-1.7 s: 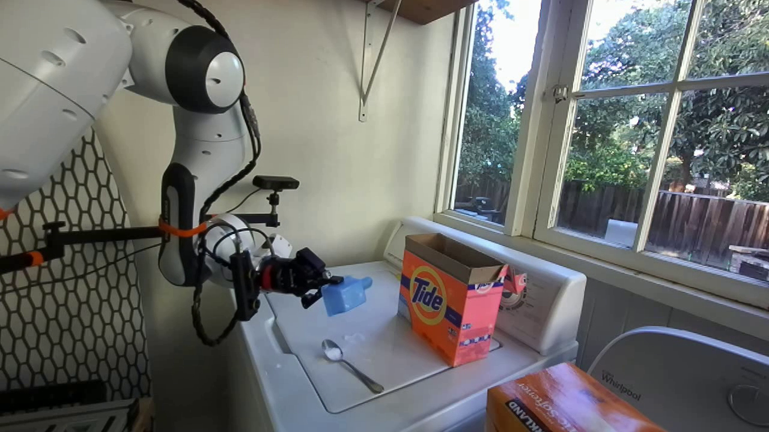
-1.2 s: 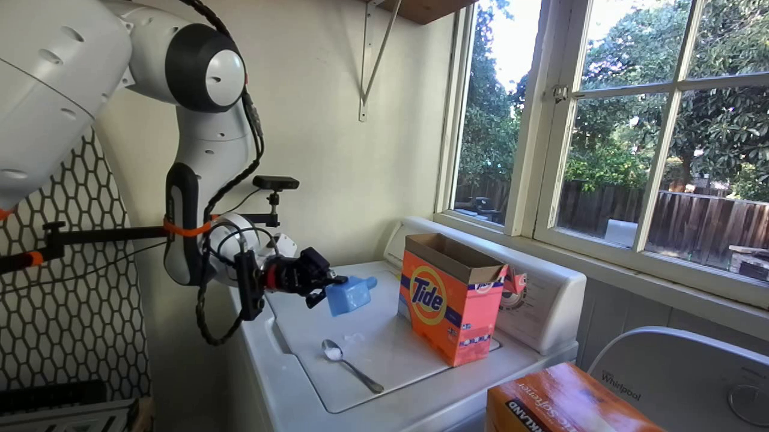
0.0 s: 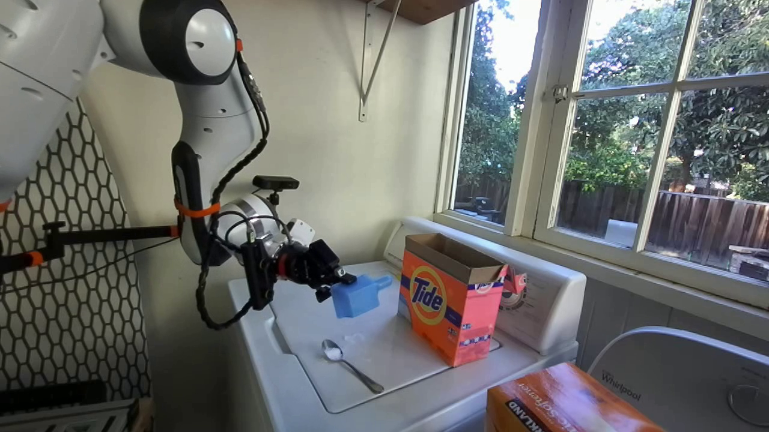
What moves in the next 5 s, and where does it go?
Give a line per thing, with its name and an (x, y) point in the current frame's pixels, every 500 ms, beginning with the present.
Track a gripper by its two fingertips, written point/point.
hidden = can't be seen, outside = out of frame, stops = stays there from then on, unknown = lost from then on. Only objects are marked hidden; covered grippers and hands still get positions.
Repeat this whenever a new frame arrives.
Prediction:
gripper: (355, 280)/(355, 282) (354, 288)/(355, 290) (358, 295)/(358, 296) (361, 291)/(361, 292) (361, 297)/(361, 298) (361, 298)/(361, 299) (360, 298)/(360, 299) (357, 296)/(357, 296) (353, 296)/(353, 296) stops

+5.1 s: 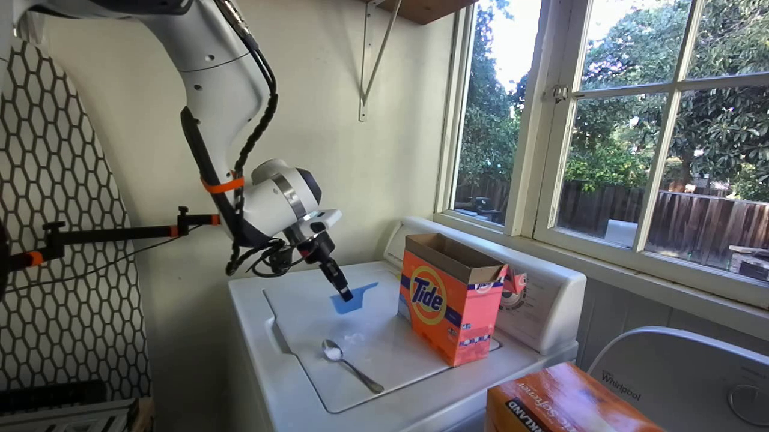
blue plastic scoop: (351, 299) (347, 304) (348, 305) (350, 310) (353, 316) (357, 322) stops
gripper: (350, 298)/(349, 297) (347, 304)/(346, 303) (348, 307)/(345, 303) (354, 305)/(345, 293) (358, 312)/(350, 300) (360, 310)/(360, 302) (342, 321)/(353, 313) (331, 332)/(349, 322) (320, 338)/(344, 328) (317, 349)/(350, 337) (308, 369)/(347, 352)

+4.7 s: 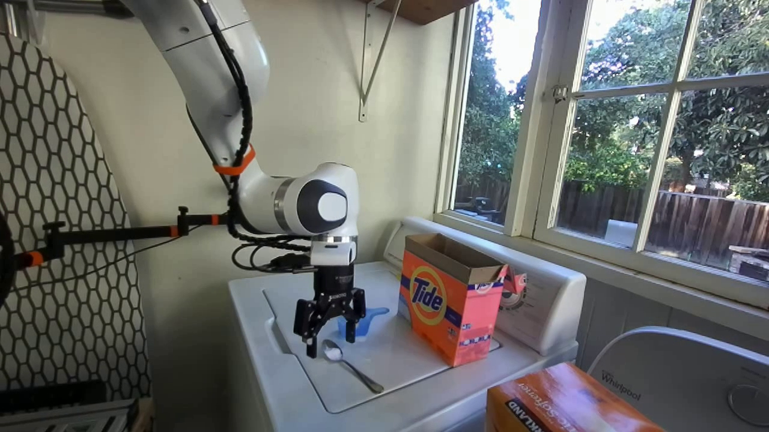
metal spoon: (351, 366) (351, 366) (351, 366) (351, 366) (351, 366) (351, 366) (352, 367) (353, 367) (355, 367) (360, 362) (368, 349)
gripper: (314, 356)/(349, 342) (306, 373)/(346, 356) (312, 372)/(352, 355) (319, 367)/(358, 349) (323, 370)/(360, 354) (330, 374)/(360, 359) (342, 368)/(355, 362) (348, 365)/(351, 364) (349, 366)/(352, 364) (355, 361)/(358, 360) (360, 351)/(363, 350)

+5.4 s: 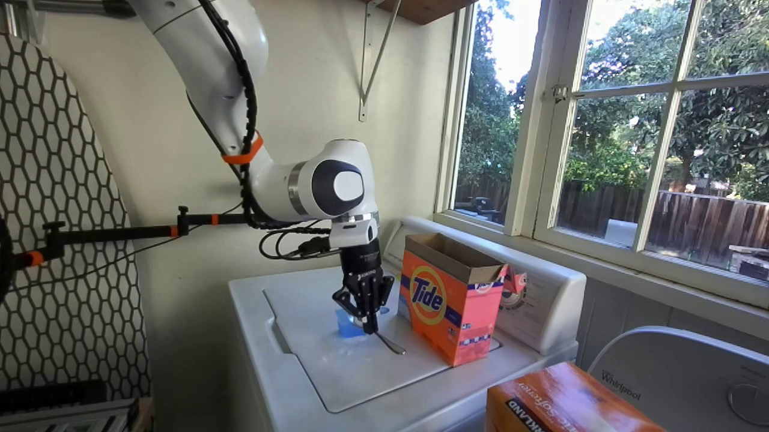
metal spoon: (377, 332) (389, 320) (396, 313) (404, 307) (421, 289) (432, 275) (441, 262) (450, 254) (460, 251) (467, 250) (475, 247)
gripper: (370, 333)/(373, 332) (385, 315)/(387, 313) (389, 313)/(391, 311) (394, 308)/(397, 306) (414, 288)/(416, 287) (428, 273)/(430, 271) (436, 263)/(438, 261) (444, 256)/(446, 254) (455, 253)/(457, 252) (463, 252)/(465, 251) (471, 250)/(473, 249)

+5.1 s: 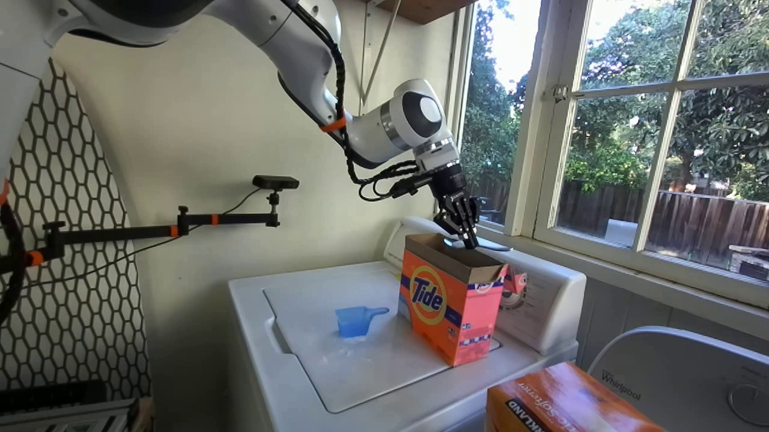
metal spoon: (477, 246) (479, 239) (482, 229) (483, 219) (482, 209) (481, 203) (479, 194) (476, 187) (473, 181) (474, 181) (481, 192)
gripper: (473, 249)/(475, 247) (477, 242)/(478, 240) (482, 232)/(484, 231) (484, 222)/(485, 221) (483, 212)/(484, 211) (484, 205)/(485, 203) (483, 194)/(484, 193) (483, 186)/(483, 185) (480, 179)/(481, 178) (480, 178)/(481, 177) (488, 191)/(489, 190)

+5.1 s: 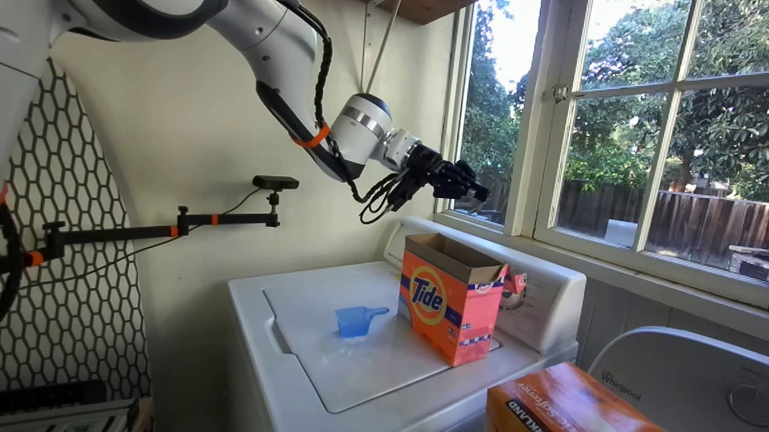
metal spoon: (483, 196) (470, 215) (457, 234) (440, 259) (415, 293) (396, 323) (390, 345) (387, 362) (387, 368) stops
gripper: (488, 196)/(489, 194) (480, 214)/(481, 213) (462, 233)/(464, 231) (436, 259)/(438, 257) (406, 292)/(408, 290) (387, 325)/(389, 323) (380, 348)/(383, 346) (379, 361)/(381, 359) (380, 368)/(382, 366) (381, 368)/(389, 361) (379, 362)/(403, 342)

